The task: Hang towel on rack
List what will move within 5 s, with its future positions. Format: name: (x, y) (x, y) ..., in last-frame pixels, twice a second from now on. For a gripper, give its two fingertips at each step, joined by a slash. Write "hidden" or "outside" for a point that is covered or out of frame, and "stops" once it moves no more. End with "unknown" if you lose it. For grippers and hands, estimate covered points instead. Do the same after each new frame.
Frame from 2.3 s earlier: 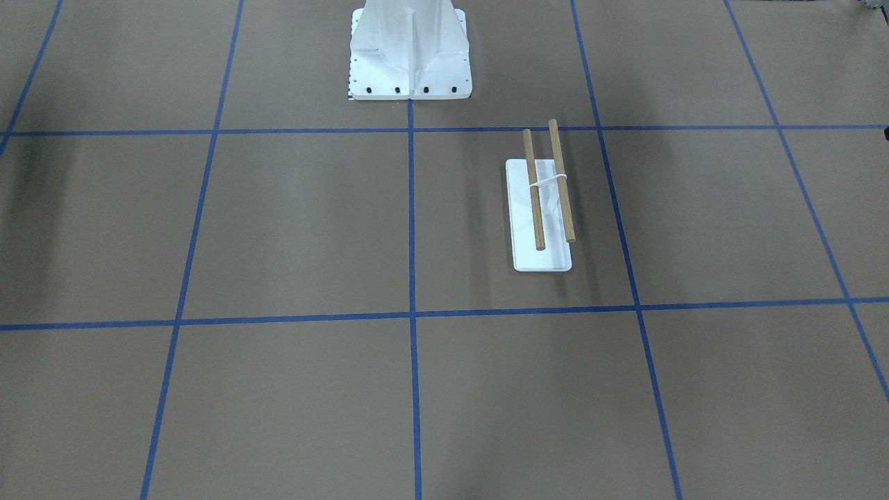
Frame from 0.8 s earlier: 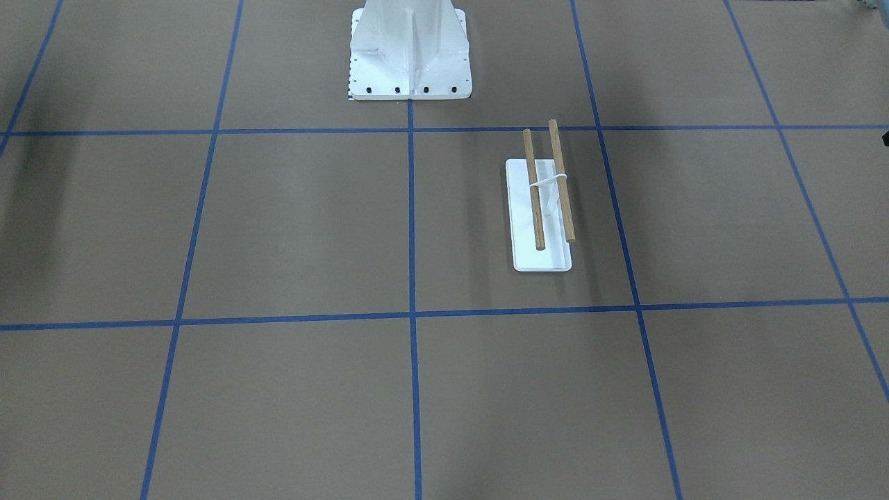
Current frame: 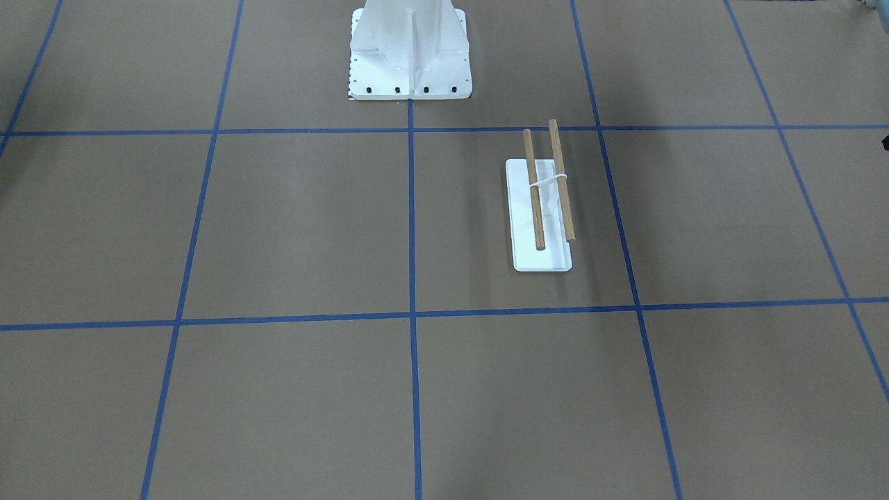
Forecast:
grey towel with blue underside: hidden hidden hidden hidden hidden (79, 315) (224, 317) (320, 312) (363, 300) (406, 288) (437, 280)
robot's left gripper: outside/(887, 148) outside/(887, 148) outside/(887, 149) outside/(887, 150) outside/(874, 167) (822, 209)/(782, 213) (704, 217)/(667, 232) (633, 209)/(598, 227) (569, 210)/(544, 234) (513, 213)/(495, 239) (492, 219)/(477, 245)
robot's right gripper: outside outside outside outside outside (72, 312)/(70, 312) (219, 309)/(217, 308) (335, 280)/(333, 280) (394, 265)/(392, 264) (431, 254)/(429, 254) (450, 248)/(448, 248)

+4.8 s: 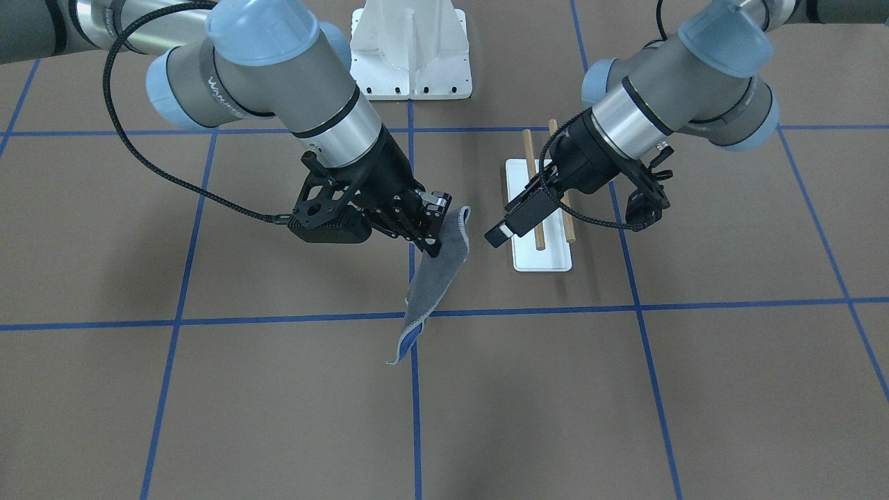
grey towel with blue underside: (433, 281) (443, 278) (453, 276) (456, 273) (457, 270) (461, 256) (465, 241) (456, 201) (474, 174) (529, 175) (540, 185)
robot's left gripper: (497, 218)/(481, 244) (490, 219)/(476, 245) (486, 220)/(474, 243) (479, 229)/(474, 238) (478, 233)/(478, 233) (476, 229)/(476, 230) (472, 219)/(472, 219) (468, 176)/(468, 176) (494, 133)/(494, 133) (552, 150)/(551, 151) (586, 182)/(586, 182)
robot's right gripper: (445, 249)/(443, 249) (456, 248)/(454, 248) (459, 248)/(457, 248) (458, 248)/(456, 248) (458, 249)/(456, 249) (464, 249)/(445, 249) (432, 233)/(383, 239) (347, 238)/(301, 244) (309, 251)/(263, 254) (283, 262)/(239, 262) (275, 266)/(231, 265)

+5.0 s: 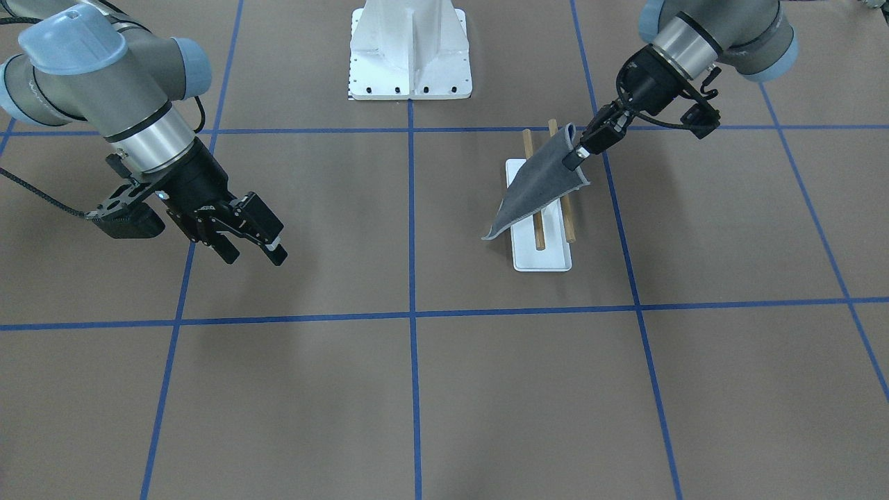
grey towel with blue underside: (539, 185) (551, 189) (563, 193) (565, 198) (554, 202) (545, 206) stops
robot's left gripper: (584, 180)/(584, 180) (614, 186)/(613, 187) (625, 183)/(625, 183) (633, 187)/(631, 188) (695, 195)/(678, 202) (831, 210)/(786, 211) outside/(882, 184) outside outside stops
robot's right gripper: (277, 266)/(233, 265) (220, 271)/(175, 270) (173, 273)/(127, 272) (149, 273)/(101, 273) (114, 276)/(61, 278) (17, 275)/outside outside outside stops

